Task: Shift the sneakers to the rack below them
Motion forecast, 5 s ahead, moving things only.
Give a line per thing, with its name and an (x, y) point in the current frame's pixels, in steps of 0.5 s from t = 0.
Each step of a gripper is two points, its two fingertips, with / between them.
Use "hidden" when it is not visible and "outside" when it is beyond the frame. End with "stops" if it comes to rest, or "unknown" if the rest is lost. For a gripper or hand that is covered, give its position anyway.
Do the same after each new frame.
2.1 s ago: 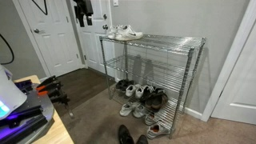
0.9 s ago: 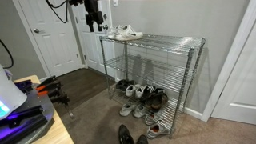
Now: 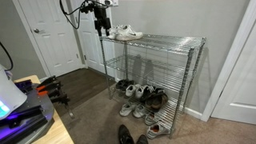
gripper: (108, 36)/(101, 36) (104, 29)/(97, 30) (104, 23)/(96, 23) (114, 21)/(106, 22) (121, 25)/(114, 27) (120, 30)/(114, 30) (117, 30)/(114, 30) (117, 30)/(116, 30) (120, 27)/(116, 28) (126, 27)/(119, 29) (122, 31)/(115, 31)

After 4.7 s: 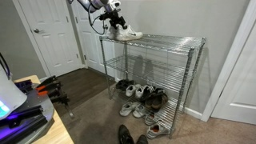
white Nike sneaker: (129, 34) (128, 33) (127, 33) (125, 32) (117, 24) (109, 20) (100, 19) (91, 18) (107, 40) (114, 48) (116, 54)
white Nike sneaker: (119, 32) (118, 32) (118, 32) (117, 31) (110, 24) (100, 19) (91, 18) (82, 17) (99, 38) (106, 46) (108, 51)
gripper: (125, 30)/(118, 31) (120, 31)/(114, 32) (118, 32)/(115, 32) (117, 32)/(116, 32) (109, 20)/(108, 20) (100, 16)/(100, 16) (86, 8)/(86, 9) (82, 7)/(81, 7) (101, 33)/(101, 33) (109, 42)/(108, 43) (112, 44)/(111, 45)

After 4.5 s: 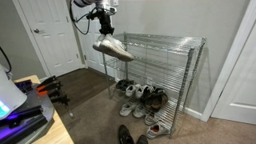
white Nike sneaker: (115, 49) (116, 54) (117, 59) (118, 64) (123, 64) (129, 64) (133, 65) (135, 66) (137, 66) stops
white Nike sneaker: (107, 46) (108, 51) (109, 56) (110, 60) (116, 61) (121, 62) (126, 63) (128, 63) (131, 62) stops
gripper: (109, 42)/(109, 43) (112, 44)/(111, 45) (111, 47)/(110, 47) (112, 59)/(112, 59) (120, 57)/(119, 57) (124, 61)/(123, 61) (124, 62)/(124, 62) (125, 64)/(125, 64) (129, 64)/(128, 64) (129, 62)/(128, 62) (131, 59)/(129, 58)

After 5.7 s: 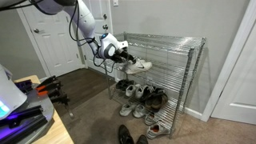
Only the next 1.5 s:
gripper: (134, 61)/(128, 59) (131, 58)/(125, 55) (127, 59)/(121, 57) (116, 61)/(110, 61)

